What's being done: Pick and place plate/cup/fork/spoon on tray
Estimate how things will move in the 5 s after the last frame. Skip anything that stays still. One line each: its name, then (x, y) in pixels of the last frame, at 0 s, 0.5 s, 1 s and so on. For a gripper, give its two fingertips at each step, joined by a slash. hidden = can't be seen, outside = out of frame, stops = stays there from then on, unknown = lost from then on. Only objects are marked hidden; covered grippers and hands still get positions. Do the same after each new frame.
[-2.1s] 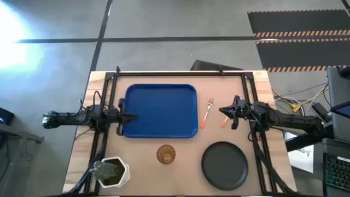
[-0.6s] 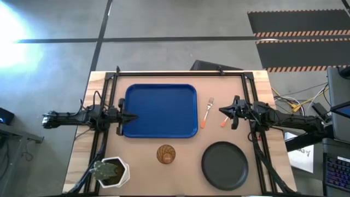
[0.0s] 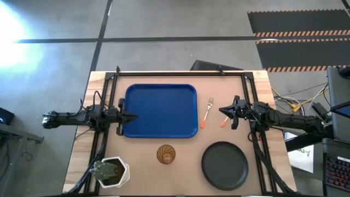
robot's left gripper: (138, 117)/(138, 117) (138, 117)/(138, 117) (138, 117)/(138, 117) (138, 117)/(138, 117) (133, 111)/(133, 111) (118, 100)/(118, 100) (116, 99)/(116, 99) (116, 99)/(116, 99) (115, 97)/(115, 97) (123, 96)/(123, 96) (116, 91)/(116, 91)
robot's right gripper: (218, 110)/(218, 110) (218, 110)/(218, 110) (218, 110)/(218, 110) (220, 104)/(220, 104) (229, 96)/(229, 96) (224, 93)/(224, 93) (221, 89)/(221, 89) (215, 88)/(215, 88) (210, 86)/(212, 83) (203, 96)/(205, 92) (205, 116)/(208, 112)

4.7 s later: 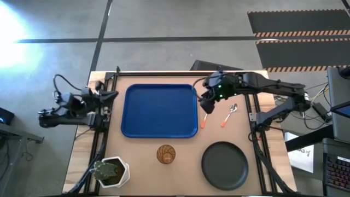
robot's right gripper: (198, 101)/(200, 97) (212, 125)/(216, 121) (195, 139)/(198, 135) (182, 145)/(184, 141) (177, 142)/(180, 136) (170, 142)/(172, 135) (170, 144)/(171, 136) (171, 145)/(172, 137) (171, 144)/(172, 136) (172, 146)/(174, 137) (170, 150)/(171, 141)

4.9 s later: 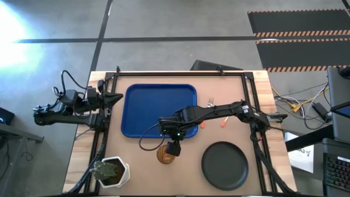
amber plastic cup: (166, 154) (166, 154) (166, 154) (168, 152) (168, 145) (164, 117) (159, 90) (167, 86) (177, 87) (185, 88) (185, 88)
robot's right gripper: (170, 149)/(172, 141) (168, 150)/(170, 141) (166, 150)/(168, 141) (170, 149)/(171, 143) (166, 138)/(166, 138) (167, 92)/(167, 92) (159, 76)/(159, 76) (185, 77)/(185, 77) (190, 80)/(190, 80) (186, 83)/(186, 83) (185, 83)/(186, 82)

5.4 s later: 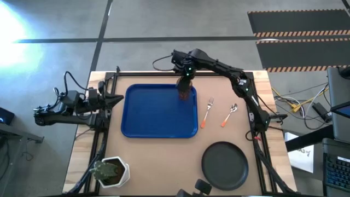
dark round plate: (225, 166) (225, 166) (225, 166) (225, 166) (225, 166) (225, 166) (225, 166) (225, 166) (225, 166) (225, 166) (215, 163)
robot's right gripper: (184, 82)/(186, 79) (192, 74)/(195, 71) (196, 108)/(199, 102) (214, 140)/(219, 135) (214, 148)/(217, 142) (208, 149)/(210, 143) (216, 148)/(218, 142) (213, 146)/(214, 140) (211, 147)/(212, 141) (212, 149)/(213, 143) (212, 148)/(213, 144)

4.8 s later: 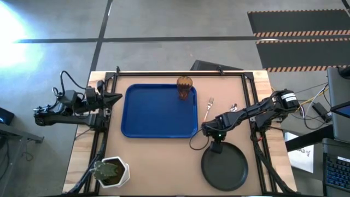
dark round plate: (225, 166) (199, 157) (174, 147) (157, 130) (151, 115) (149, 113) (152, 109) (156, 111) (155, 113) (155, 115) (155, 117)
robot's left gripper: (122, 96)/(122, 96) (122, 96)/(122, 96) (122, 96)/(122, 96) (120, 94)/(120, 94) (118, 95)/(118, 95) (114, 94)/(114, 94) stops
robot's right gripper: (212, 149)/(213, 143) (207, 148)/(207, 147) (180, 136)/(180, 136) (172, 104)/(172, 104) (160, 90)/(160, 90) (158, 94)/(158, 94) (160, 90)/(160, 89) (164, 94)/(164, 93) (162, 95)/(162, 95) (162, 95)/(162, 94) (157, 93)/(158, 91)

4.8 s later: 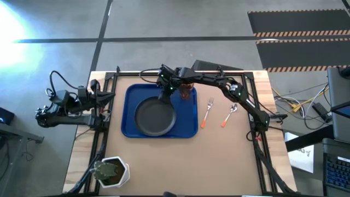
robot's right gripper: (160, 96)/(161, 94) (158, 87)/(159, 84) (189, 97)/(191, 93) (194, 108)/(196, 105) (196, 112)/(197, 110) (203, 111)/(203, 111) (211, 116)/(211, 116) (189, 122)/(189, 122) (171, 122)/(171, 122) (167, 123)/(167, 123) (168, 124)/(168, 124)

